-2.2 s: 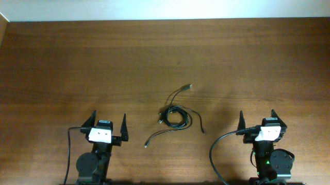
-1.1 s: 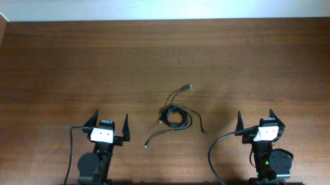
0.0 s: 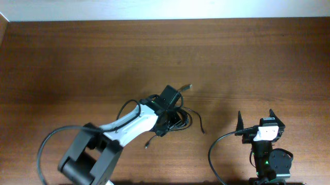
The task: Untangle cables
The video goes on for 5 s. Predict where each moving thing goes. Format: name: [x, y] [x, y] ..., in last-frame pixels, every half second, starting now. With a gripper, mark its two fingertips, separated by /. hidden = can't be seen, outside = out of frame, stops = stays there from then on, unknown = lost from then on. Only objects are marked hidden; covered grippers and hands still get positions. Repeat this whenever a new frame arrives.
black cable bundle: [176, 116] [167, 111] [165, 102] [168, 103] [169, 108] [169, 110] [169, 109] [166, 107] [154, 105] [155, 105] [157, 104]
robot's left gripper: [168, 130]/[179, 123] [153, 105]/[153, 105] [148, 102]/[148, 102] [156, 116]/[157, 115] [158, 110]/[159, 110] [151, 85]/[164, 93] [164, 101]/[172, 111] [153, 89]/[153, 89] [147, 92]/[147, 92] [145, 90]/[145, 90] [155, 98]/[155, 98]
robot's right gripper: [240, 112]/[268, 110] [235, 113]/[262, 109] [204, 117]/[210, 117] [168, 111]/[168, 111] [166, 117]/[166, 117] [168, 122]/[169, 122] [167, 127]/[167, 127] [172, 125]/[175, 125] [162, 107]/[173, 97] [166, 133]/[166, 133] [164, 115]/[173, 107]

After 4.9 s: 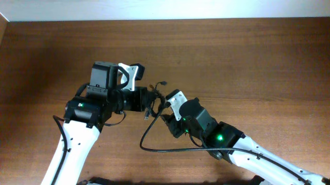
black cable bundle: [156, 102] [162, 110] [163, 117] [164, 123] [169, 125] [170, 124] [170, 124] [175, 117] [173, 111] [169, 106] [158, 104]
robot's left gripper: [155, 97]/[155, 97] [162, 101]/[162, 101] [157, 101]/[157, 101] [156, 103]/[156, 103] [165, 101]/[165, 101] [145, 115]/[153, 114] [161, 119]/[162, 119] [164, 110]/[164, 110] [163, 103]/[163, 103] [161, 101]/[161, 101] [143, 97]/[143, 97]
robot's right gripper: [162, 115]/[171, 108] [166, 110]/[169, 107] [168, 123]/[168, 123] [167, 121]/[168, 121] [176, 125]/[181, 125] [190, 117]/[213, 119] [191, 117]/[213, 119] [178, 115]/[192, 115] [176, 122]/[176, 121] [168, 125]/[170, 119] [173, 118]/[190, 113]

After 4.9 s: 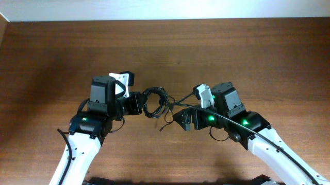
black cable bundle: [157, 103] [162, 105] [166, 108] [162, 111] [155, 109] [158, 102] [160, 96] [164, 93] [167, 90] [168, 95] [168, 99]
robot's left gripper: [146, 98]/[146, 98] [143, 97]/[143, 97] [157, 101]/[157, 101] [156, 104]/[156, 104] [140, 108]/[140, 108] [144, 91]/[144, 91] [148, 85]/[148, 85] [151, 76]/[151, 76] [158, 82]/[158, 82] [152, 76]/[152, 76] [155, 89]/[155, 89]
robot's right gripper: [174, 117]/[192, 111] [158, 110]/[167, 108] [163, 109]/[170, 112] [166, 114]/[166, 114] [152, 118]/[152, 118] [171, 105]/[178, 103] [168, 94]/[177, 92] [170, 105]/[188, 106] [170, 95]/[181, 105] [174, 115]/[175, 116] [185, 113]/[204, 104]

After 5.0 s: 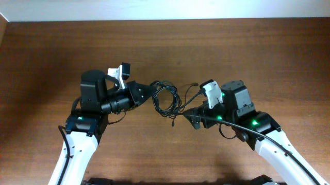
black cable bundle: [168, 99] [168, 95] [181, 79] [184, 76] [182, 79] [181, 81] [178, 86] [172, 91] [168, 93] [169, 95] [176, 98]
robot's left gripper: [155, 89]/[155, 89] [155, 90]/[155, 90] [139, 92]/[150, 79] [167, 87]/[176, 89] [173, 78]/[173, 78] [171, 78]/[171, 78] [171, 86]/[171, 86] [169, 87]/[169, 87] [165, 83]/[165, 83] stops
robot's right gripper: [185, 113]/[204, 104] [172, 87]/[173, 86] [195, 73]/[195, 73] [195, 76]/[195, 76] [196, 90]/[196, 90] [206, 88]/[217, 85] [177, 75]/[180, 76] [186, 95]/[186, 95] [172, 80]/[180, 84] [166, 83]/[172, 89] [160, 79]/[161, 83]

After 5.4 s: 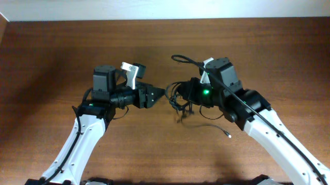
black cable bundle: [182, 100] [189, 98] [193, 100] [173, 97] [161, 91] [155, 91] [150, 91] [159, 93] [167, 94] [163, 94] [156, 93]
robot's left gripper: [154, 87]/[164, 91] [170, 93]/[174, 104] [183, 83]/[187, 84] [162, 84]/[162, 84] [152, 82]/[152, 82] [144, 84]/[144, 84] [144, 83]/[144, 83] [145, 81]/[145, 81] [167, 86]/[167, 86] [169, 92]/[169, 92] [162, 94]/[162, 94]
robot's right gripper: [179, 90]/[179, 90] [187, 89]/[187, 89] [189, 89]/[189, 89] [169, 86]/[169, 86] [189, 92]/[200, 88] [164, 106]/[163, 91] [158, 87]/[161, 85] [177, 80]/[179, 81] [174, 89]/[180, 92] [176, 83]/[181, 85] [209, 85]/[212, 86]

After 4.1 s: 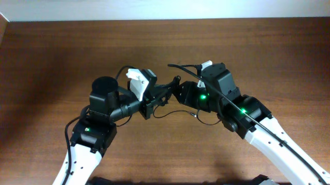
black cable bundle: [168, 94] [161, 93] [155, 93] [155, 96] [154, 119] [160, 109] [161, 112] [163, 115] [160, 106] [158, 99] [180, 101]
robot's left gripper: [167, 88]/[167, 88] [171, 96]/[171, 96] [159, 93]/[159, 93] [137, 83]/[137, 83] [137, 122]/[151, 103] [131, 87]/[149, 72] [142, 113]/[148, 109] [148, 118]/[156, 114] [144, 94]/[144, 94] [143, 98]/[143, 98] [148, 95]/[148, 95]
robot's right gripper: [174, 90]/[181, 92] [182, 86]/[187, 88] [216, 84]/[220, 86] [204, 95]/[209, 95] [203, 106]/[207, 107] [206, 115]/[215, 115] [206, 114]/[215, 114] [201, 114]/[220, 114] [178, 118]/[191, 118] [177, 87]/[192, 86] [208, 93]/[224, 94]

